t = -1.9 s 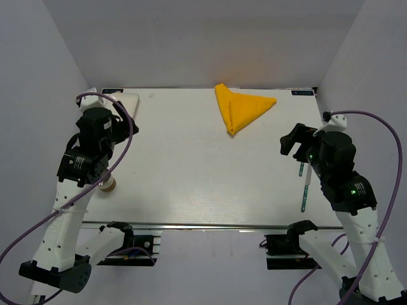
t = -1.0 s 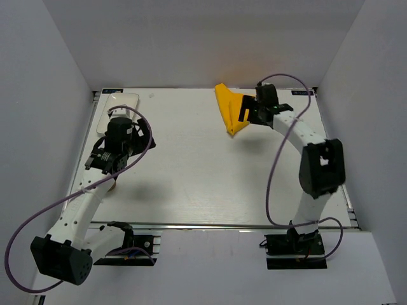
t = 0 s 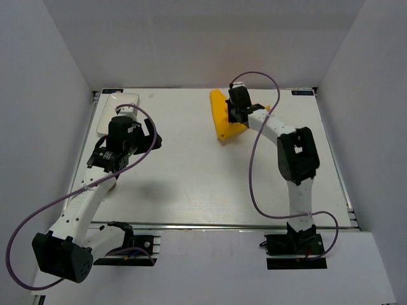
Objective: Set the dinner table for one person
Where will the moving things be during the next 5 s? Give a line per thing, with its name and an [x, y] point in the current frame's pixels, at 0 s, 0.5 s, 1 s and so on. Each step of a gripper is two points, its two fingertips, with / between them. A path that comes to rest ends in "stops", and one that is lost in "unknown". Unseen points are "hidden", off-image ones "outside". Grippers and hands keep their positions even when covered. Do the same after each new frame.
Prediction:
yellow Pikachu placemat: [234, 114] [239, 136] [243, 138] [245, 139] [244, 140] [234, 144] [231, 146] stops
robot's left gripper: [140, 143]/[160, 138] [140, 143]/[160, 138] [140, 143]/[160, 138] [140, 143]/[160, 138] [140, 143]/[160, 138] [135, 148]/[155, 141] [148, 152]/[166, 143] [159, 158]/[176, 149] [165, 147]/[181, 138] [166, 147]/[182, 138] [178, 141]/[190, 133]
robot's right gripper: [233, 117]/[233, 117] [265, 153]/[276, 161] [266, 142]/[280, 150] [250, 134]/[262, 138] [240, 134]/[240, 134] [210, 172]/[219, 167] [226, 156]/[242, 157] [225, 167]/[238, 171] [218, 177]/[224, 181] [222, 175]/[222, 175] [222, 177]/[222, 177]

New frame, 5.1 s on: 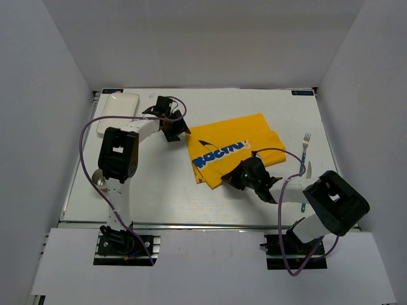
yellow Pikachu placemat: [233, 148] [234, 149] [225, 145] [214, 123] [215, 87] [215, 117] [209, 128] [209, 128] [215, 128] [221, 127] [221, 127]
robot's left gripper: [180, 139]/[190, 133] [189, 136]/[189, 136] [185, 125]/[185, 125] [161, 91]/[161, 91] [153, 54]/[153, 54] [161, 109]/[162, 108] [156, 140]/[171, 128] [163, 145]/[178, 136] [168, 144]/[184, 135] [174, 142]/[189, 133] [170, 135]/[186, 126]
robot's right gripper: [222, 177]/[222, 177] [221, 173]/[221, 173] [235, 164]/[235, 164] [259, 105]/[259, 105] [266, 57]/[266, 57] [268, 107]/[272, 115] [245, 125]/[258, 131] [233, 138]/[250, 141] [249, 138]/[266, 143] [256, 137]/[273, 142] [255, 136]/[271, 142]

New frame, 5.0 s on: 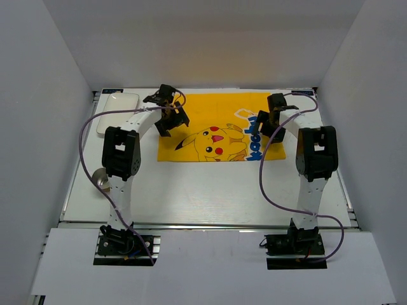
white rectangular plate: [118, 114] [118, 114] [118, 114] [118, 114] [118, 114] [119, 114] [125, 103] [152, 86] [200, 91] [224, 108] [226, 119]
robot's left gripper: [170, 135]/[186, 126] [139, 115]/[154, 101] [98, 136]/[106, 117] [110, 143]/[115, 125] [115, 142]/[118, 130] [115, 135]/[115, 135] [116, 128]/[116, 128] [129, 91]/[129, 91] [177, 104]/[177, 104] [199, 112]/[199, 112] [202, 124]/[202, 124]
robot's right gripper: [255, 136]/[271, 142] [254, 109]/[272, 115] [251, 126]/[266, 131] [245, 140]/[254, 139] [246, 147]/[253, 141] [246, 146]/[252, 141] [246, 145]/[254, 140] [247, 145]/[256, 141] [250, 144]/[261, 141] [251, 145]/[264, 143] [253, 146]/[266, 143]

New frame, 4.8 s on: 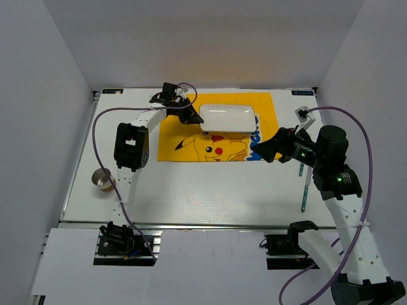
white rectangular plate: [228, 118] [224, 121] [222, 121] [219, 118] [219, 120] stops
metal cup: [104, 180] [104, 180] [104, 180] [104, 180] [104, 180] [104, 180] hidden [104, 180] [104, 180] [104, 180] [114, 168]
robot's left gripper: [203, 121]/[203, 121] [199, 126]/[199, 125] [196, 125]/[197, 124] [194, 122]/[194, 122] [195, 124]/[195, 124] [193, 129]/[199, 122] [180, 128]/[192, 118] [128, 143]/[142, 127] [95, 181]/[103, 160] [99, 197]/[103, 176] [104, 180]/[104, 180]
robot's right gripper: [252, 146]/[265, 143] [253, 146]/[266, 143] [252, 146]/[265, 144] [251, 146]/[264, 144] [251, 146]/[263, 144] [251, 146]/[263, 144] [250, 142]/[263, 143] [251, 140]/[266, 144] [238, 146]/[250, 149] [227, 152]/[239, 152] [222, 152]/[234, 152]

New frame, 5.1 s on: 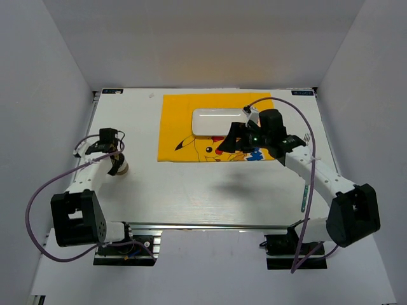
metal cup: [118, 165] [177, 144] [204, 139] [219, 125] [234, 103] [258, 95] [262, 96] stops
robot's left gripper: [113, 170]/[113, 170] [178, 144]/[178, 144] [199, 140]/[200, 139] [195, 135]/[205, 132] [168, 138]/[188, 130] [168, 153]/[189, 151] [172, 154]/[191, 153] [162, 156]/[183, 154] [148, 167]/[169, 165] stops
robot's right gripper: [218, 148]/[231, 147] [200, 126]/[217, 126] [207, 129]/[223, 129] [216, 132]/[216, 132] [240, 101]/[240, 101] [267, 92]/[267, 92] [268, 92]/[275, 94] [279, 82]/[295, 90] [292, 157]/[309, 168] [306, 172]/[319, 188] [298, 188]/[310, 202]

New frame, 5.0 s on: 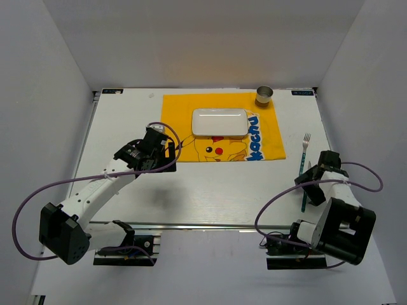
knife with teal handle: [307, 187] [307, 181] [308, 173] [293, 158] [275, 132] [271, 131] [268, 132] stops
fork with teal handle: [304, 154] [304, 154] [304, 154] [304, 154] [304, 154] [304, 154] hidden hidden [304, 154] [301, 153] [286, 143]
robot's left gripper: [150, 168]/[172, 167] [148, 166]/[169, 165] [149, 167]/[170, 165] [146, 164]/[167, 161] [146, 162]/[167, 159] [147, 160]/[168, 158] [149, 160]/[170, 158] [149, 160]/[170, 158] [148, 160]/[169, 158] [141, 163]/[163, 159] [142, 162]/[163, 158]
robot's right gripper: [298, 188]/[310, 202] [304, 194]/[305, 196] [304, 191]/[304, 191] [292, 161]/[292, 161] [275, 136]/[276, 136] [272, 137]/[273, 137] [269, 139]/[269, 139] [265, 140]/[270, 140] [263, 128]/[281, 132] [294, 159]/[311, 169] [302, 159]/[302, 159]

